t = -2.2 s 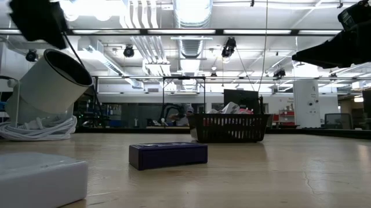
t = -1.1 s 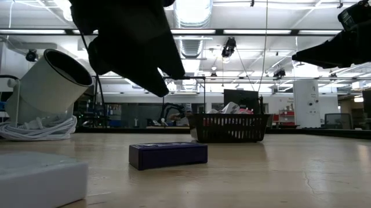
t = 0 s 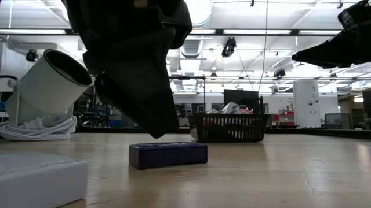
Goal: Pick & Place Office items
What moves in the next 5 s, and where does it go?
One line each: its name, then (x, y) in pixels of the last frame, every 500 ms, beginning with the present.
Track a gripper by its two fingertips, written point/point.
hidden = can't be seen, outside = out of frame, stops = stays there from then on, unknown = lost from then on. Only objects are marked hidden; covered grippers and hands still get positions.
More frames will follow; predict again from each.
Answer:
purple box: (168, 156) (168, 144) (168, 144) (167, 142) (166, 142) (158, 102) (119, 56) (62, 25) (12, 24) hidden hidden
robot's left gripper: (160, 133)/(173, 126) (159, 156)/(171, 153) (162, 156)/(174, 153) (166, 155)/(171, 155) (167, 155)/(171, 154) (161, 123)/(163, 121) (137, 49)/(139, 44) (76, 31)/(78, 26) outside/(2, 23) outside outside

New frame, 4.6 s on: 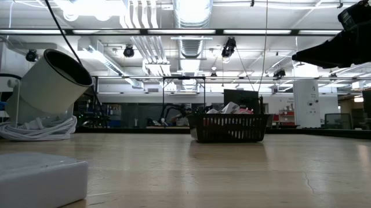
robot's left gripper: outside outside outside outside outside outside outside (69, 3)/outside (65, 1)/outside (57, 38)/outside (63, 92)/outside

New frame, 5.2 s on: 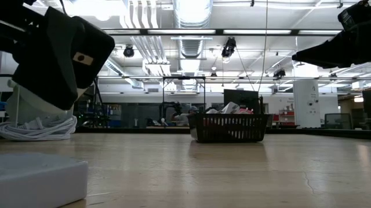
white rectangular box: (34, 180) (34, 180) (45, 181) (46, 181) (48, 181) (46, 178) (46, 92) (27, 28) hidden hidden hidden
robot's left gripper: (63, 101)/outside (44, 120)/outside (59, 159)/outside (59, 183)/outside (53, 184)/outside (53, 182)/outside (54, 95)/outside (24, 44)/outside outside outside outside

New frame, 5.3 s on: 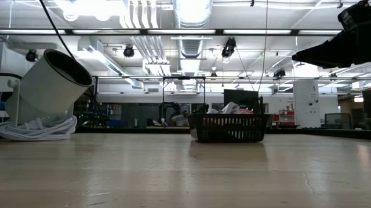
robot's left gripper: outside outside outside outside outside outside outside outside outside outside (82, 1)/outside

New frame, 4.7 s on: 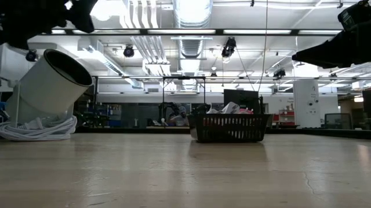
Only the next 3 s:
robot's left gripper: outside (84, 10)/outside (87, 26)/(68, 14) (85, 18)/(65, 5) stops

